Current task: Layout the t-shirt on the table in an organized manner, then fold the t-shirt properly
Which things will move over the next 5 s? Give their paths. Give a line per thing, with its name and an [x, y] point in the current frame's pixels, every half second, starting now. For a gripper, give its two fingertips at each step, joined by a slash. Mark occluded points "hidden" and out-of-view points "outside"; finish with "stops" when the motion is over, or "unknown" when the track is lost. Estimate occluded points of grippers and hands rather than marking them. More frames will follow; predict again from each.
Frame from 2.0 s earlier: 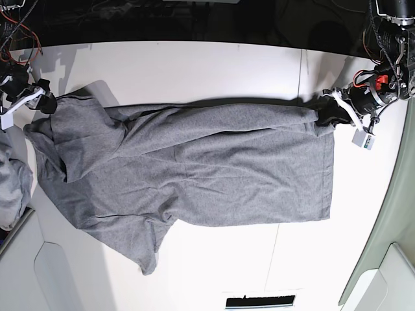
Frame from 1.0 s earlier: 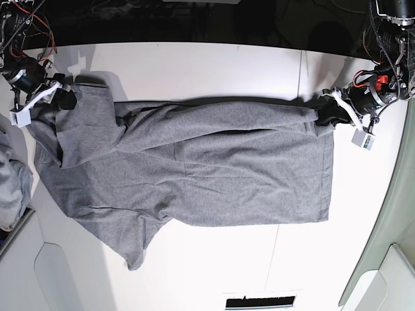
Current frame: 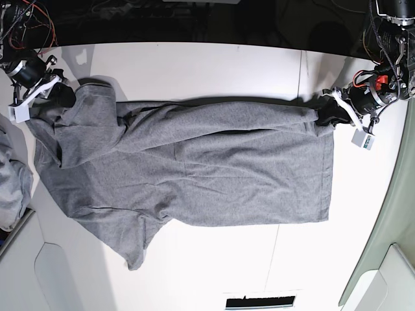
grey t-shirt: [176, 165] [178, 168] [178, 168] [178, 168] [178, 168] [177, 152] [177, 136] [176, 124] stops
robot's left gripper: [314, 124]/[313, 123] [316, 128]/[315, 128] [324, 144]/[315, 140] [352, 149]/[338, 148] [342, 139]/[326, 140] [336, 130]/[319, 130] [320, 107]/[318, 106] [332, 98]/[330, 97] [341, 113]/[328, 107] [344, 126]/[327, 118] [356, 156]/[339, 152]
robot's right gripper: [70, 108]/[70, 108] [58, 175]/[58, 175] [70, 179]/[63, 176] [60, 174]/[53, 171] [28, 134]/[15, 127] [56, 133]/[44, 127] [38, 103]/[37, 102] [38, 82]/[32, 80] [8, 113]/outside [37, 190]/[24, 187] [52, 172]/[39, 168]

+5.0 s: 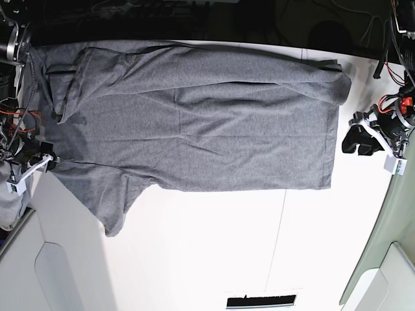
grey t-shirt: [178, 122] [178, 122] [178, 122] [176, 110] [172, 97] [173, 94] [174, 93] [175, 95] [176, 91] [177, 87] [177, 86]
robot's left gripper: [356, 156]/[339, 152] [339, 185]/[323, 188] [316, 183]/[315, 183] [320, 172]/[320, 172] [323, 131]/[322, 130] [322, 126]/[321, 125] [317, 118]/[316, 118] [315, 119]/[315, 119] [313, 118]/[312, 117] [319, 104]/[311, 97] [352, 105]/[340, 103]
robot's right gripper: [52, 172]/[39, 168] [57, 167]/[44, 163] [66, 169]/[61, 167] [49, 171]/[48, 171] [35, 128]/[33, 128] [35, 176]/[20, 173] [74, 166]/[59, 163] [92, 170]/[91, 170] [58, 147]/[57, 148] [72, 107]/[53, 111] [79, 123]/[79, 123]

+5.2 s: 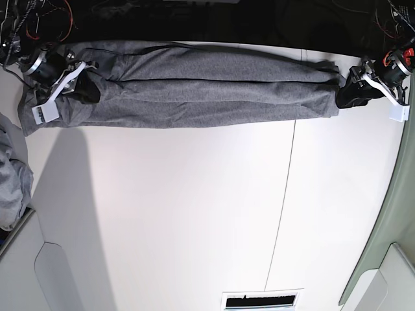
grey t-shirt: [176, 86] [185, 92] [193, 98] [191, 102] [174, 99] [165, 96] [161, 98] [136, 111] [134, 115] [159, 110] [158, 107]
robot's left gripper: [349, 106]/[335, 105] [326, 96]/[309, 95] [320, 104]/[318, 104] [358, 153]/[355, 152] [238, 140]/[235, 137] [206, 121]/[190, 103] [223, 145]/[205, 128] [292, 150]/[273, 140] [218, 104]/[202, 91] [218, 106]/[202, 93] [259, 129]/[249, 124]
robot's right gripper: [95, 106]/[94, 106] [115, 93]/[115, 93] [116, 95]/[116, 95] [117, 107]/[116, 107] [87, 115]/[87, 115] [51, 102]/[35, 99] [104, 92]/[90, 89] [62, 114]/[60, 114] [78, 147]/[76, 147] [203, 98]/[180, 113] [203, 142]/[188, 154]

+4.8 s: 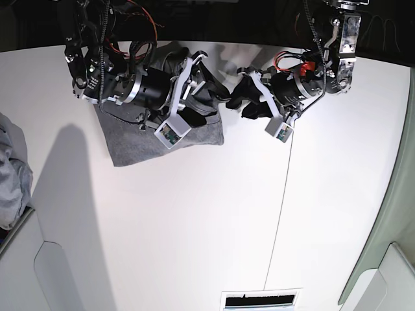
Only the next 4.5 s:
grey t-shirt: [159, 109] [157, 104] [159, 102] [189, 109] [201, 114] [201, 115] [199, 114] [199, 114] [200, 118] [200, 118]
robot's left gripper: [239, 117]/[223, 107] [221, 144]/[219, 141] [172, 80]/[171, 78] [204, 151]/[202, 150] [217, 167]/[215, 166] [263, 138]/[261, 136] [213, 92]/[211, 90] [220, 103]/[218, 102] [303, 55]/[301, 54] outside
robot's right gripper: [227, 107]/[204, 127] [136, 198]/[136, 198] [157, 170]/[157, 170] [158, 115]/[158, 115] [131, 145]/[131, 145] [134, 134]/[134, 134] [142, 140]/[142, 140] [148, 161]/[148, 161] [113, 82]/[113, 82] outside

